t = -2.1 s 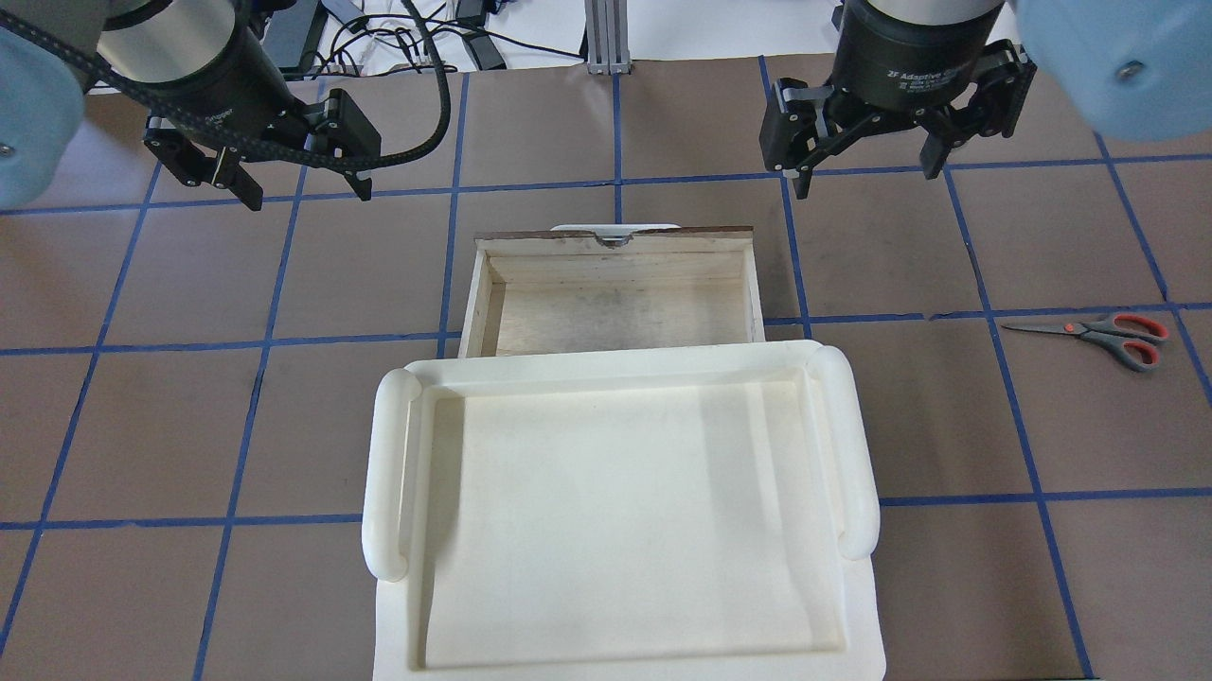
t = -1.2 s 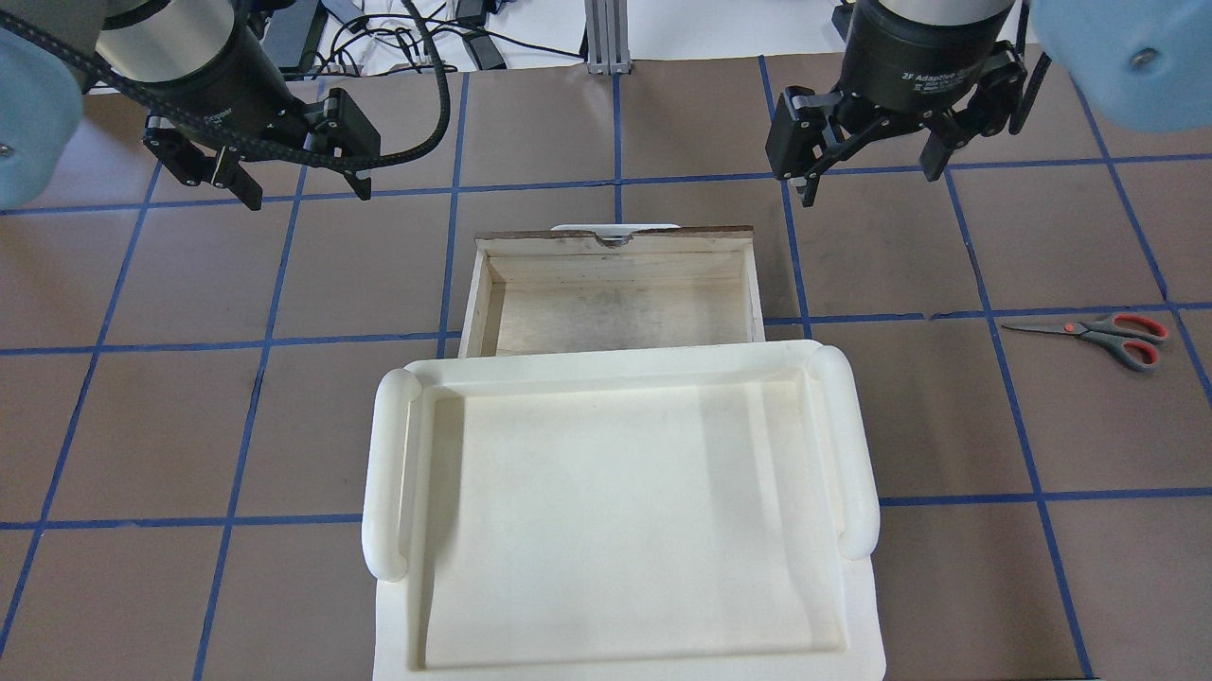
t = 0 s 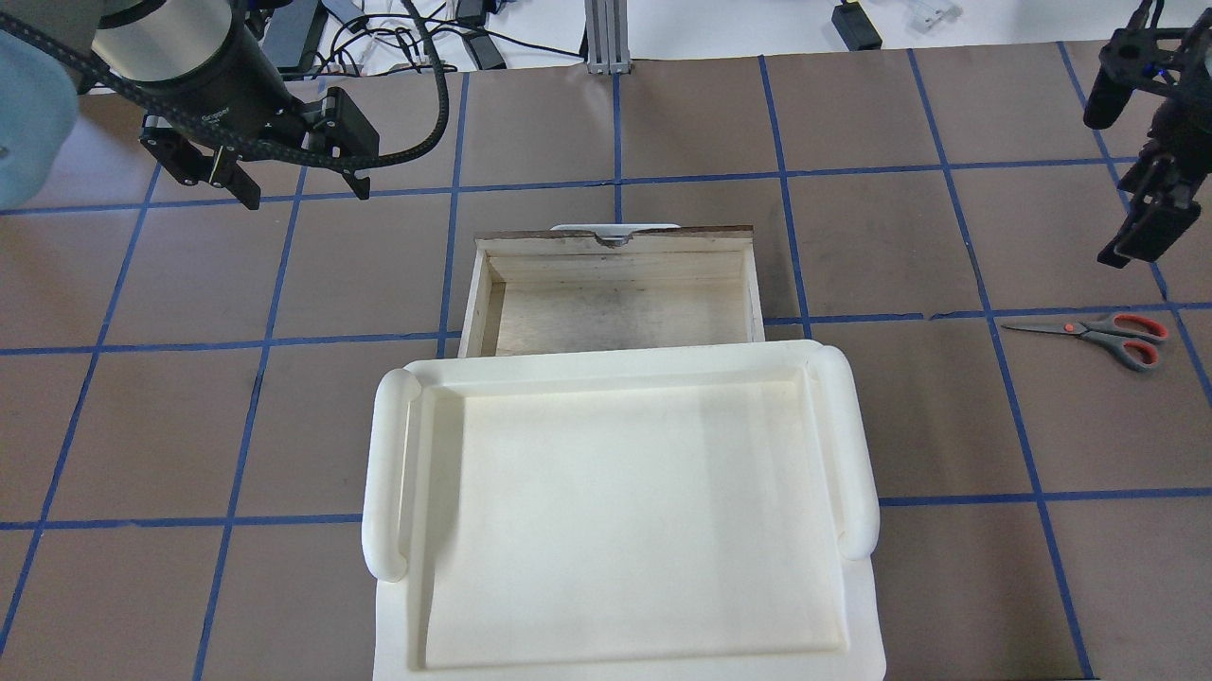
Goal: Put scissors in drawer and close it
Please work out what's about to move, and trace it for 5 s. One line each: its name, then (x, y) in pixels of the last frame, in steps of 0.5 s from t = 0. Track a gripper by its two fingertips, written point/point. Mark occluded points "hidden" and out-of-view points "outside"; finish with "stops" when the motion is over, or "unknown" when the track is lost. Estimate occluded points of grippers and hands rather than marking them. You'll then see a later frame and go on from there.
robot's right gripper: (1111, 263)/(1129, 195) (1134, 319)/(1117, 253) (1136, 335)/(1111, 271) (1143, 362)/(1125, 301) (1127, 369)/(1112, 307) (1115, 365)/(1101, 304) (1111, 363)/(1096, 302) (1103, 363)/(1088, 305) (1096, 360)/(1084, 310) (1091, 353)/(1083, 323) (1095, 346)/(1089, 322)

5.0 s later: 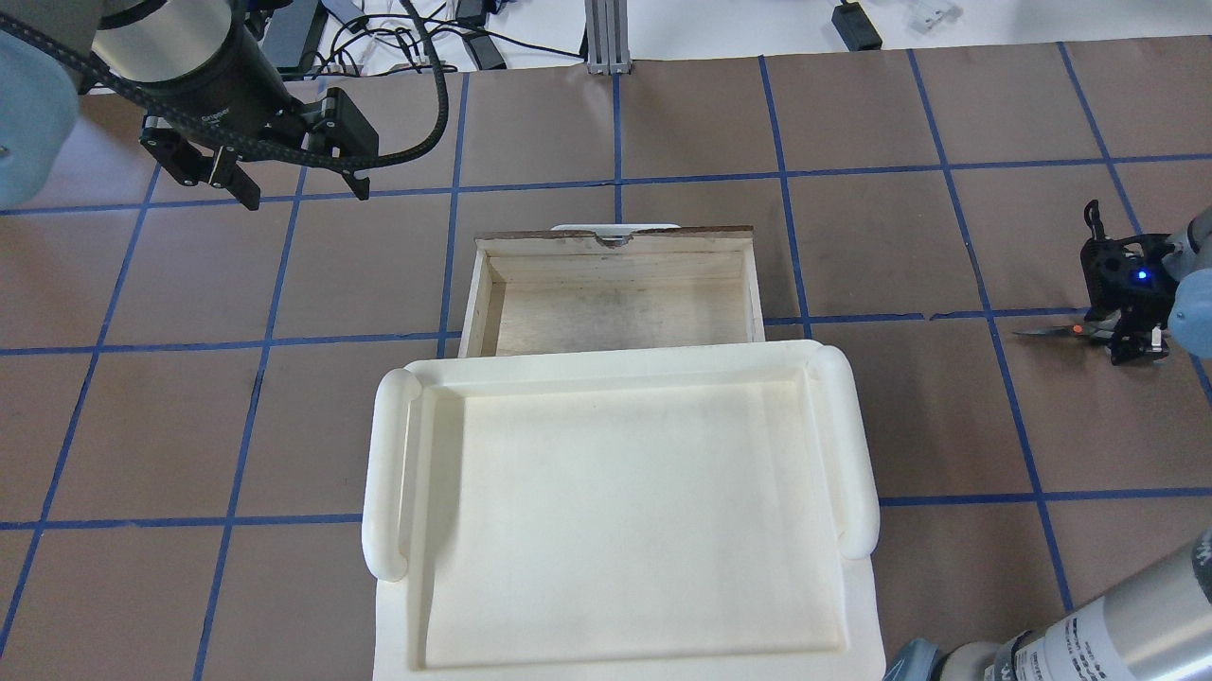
scissors with orange and grey handles: (1106, 337) (1125, 279) (1052, 242) (921, 218) (800, 242) (684, 290) (620, 322) (621, 331) stops
robot's left gripper: (260, 197)/(359, 188) (261, 197)/(361, 187) (265, 198)/(364, 188) (264, 197)/(363, 187) (263, 197)/(362, 188) (263, 197)/(362, 188) (262, 197)/(362, 187) (262, 197)/(361, 188) (257, 190)/(357, 181) (266, 170)/(367, 156) (307, 153)/(401, 134)
robot's right gripper: (1095, 347)/(1089, 323) (1119, 304)/(1113, 278) (1089, 243)/(1081, 216) (929, 222)/(928, 193) (765, 255)/(767, 225) (651, 317)/(650, 286) (620, 338)/(618, 309) (622, 350)/(620, 321) (623, 354)/(621, 327) (618, 360)/(617, 313) (649, 293)/(655, 220)

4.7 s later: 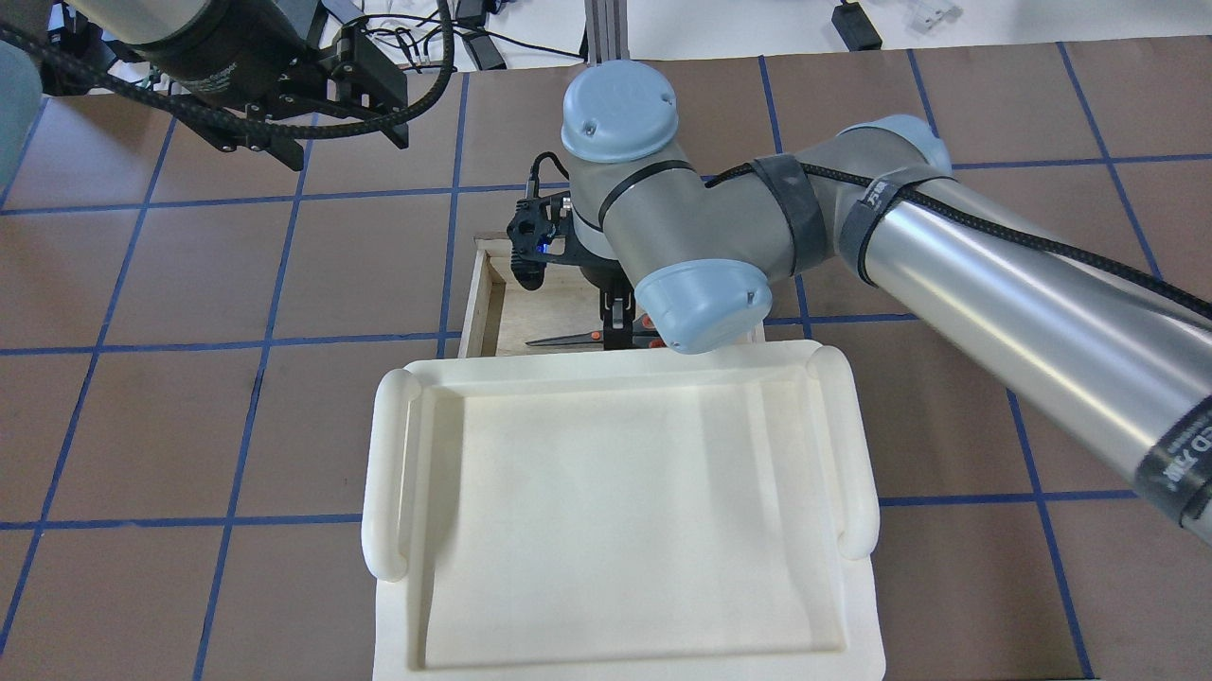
robot's left gripper: (302, 157)/(398, 136) (310, 164)/(402, 151) (366, 137)/(448, 123) (452, 81)/(530, 77) (514, 87)/(584, 84) (549, 136)/(614, 131) (578, 193)/(640, 188) (605, 238)/(667, 231) (607, 254)/(669, 248) (602, 267)/(665, 263) (601, 266)/(666, 262)
robot's right gripper: (619, 348)/(619, 283) (697, 248)/(714, 174) (845, 176)/(908, 115) (866, 157)/(962, 129) (867, 159)/(978, 151) (850, 152)/(957, 156) (846, 154)/(951, 158) stops

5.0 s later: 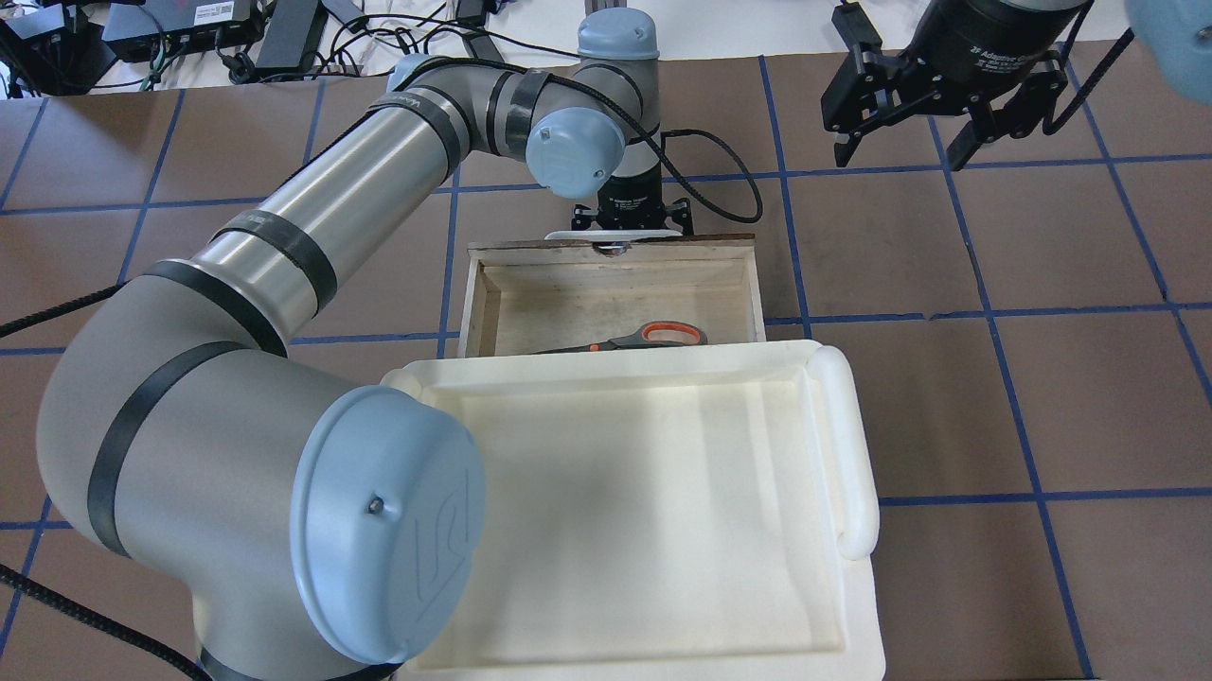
wooden drawer with white handle: (612, 312) (611, 331) (610, 351) (610, 370) hidden hidden hidden hidden hidden hidden hidden
robot's left gripper: (601, 266)/(665, 263) (607, 266)/(674, 260) (601, 277)/(671, 272) (599, 302)/(670, 300) (590, 352)/(664, 353) (580, 385)/(657, 389) (570, 291)/(647, 292) (503, 204)/(586, 202) (426, 224)/(529, 222) (319, 238)/(420, 229) (262, 267)/(356, 260)
robot's right gripper: (844, 161)/(949, 165) (844, 162)/(948, 166) (844, 162)/(948, 166) (844, 164)/(948, 168) (845, 164)/(949, 168) (857, 178)/(962, 177) (861, 183)/(967, 180) stops

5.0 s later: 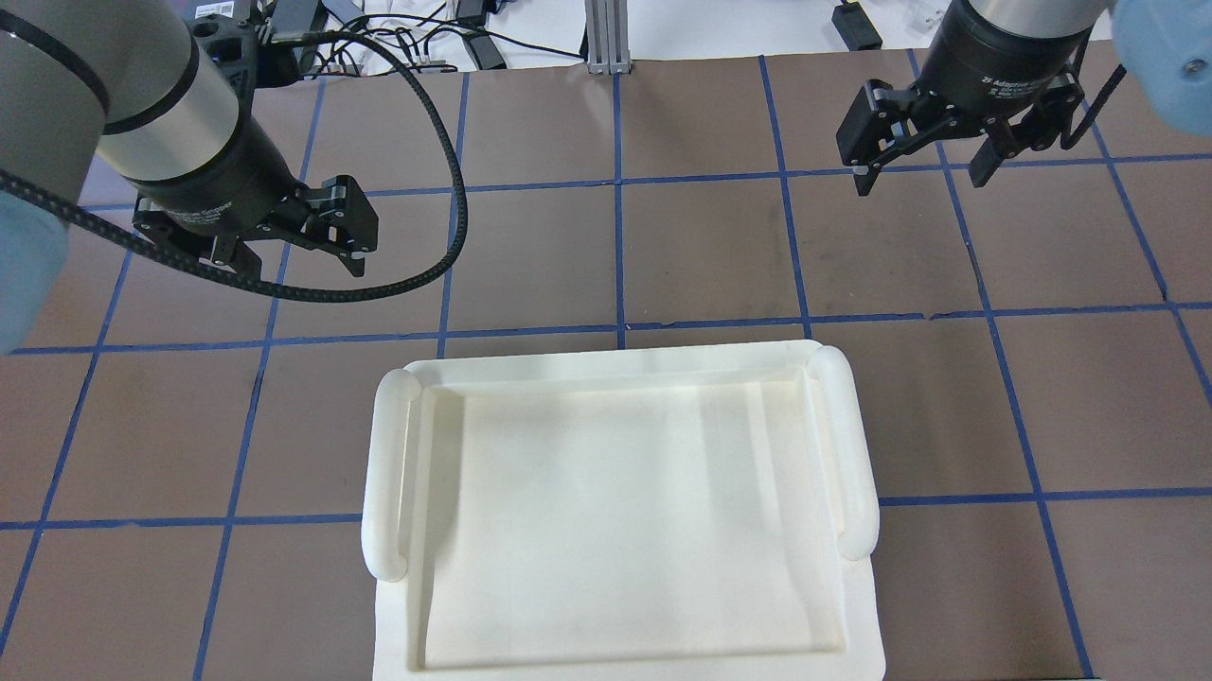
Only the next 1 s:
robot's left gripper: (262, 267)/(356, 260) (251, 214)/(356, 209) (277, 201)/(378, 197)

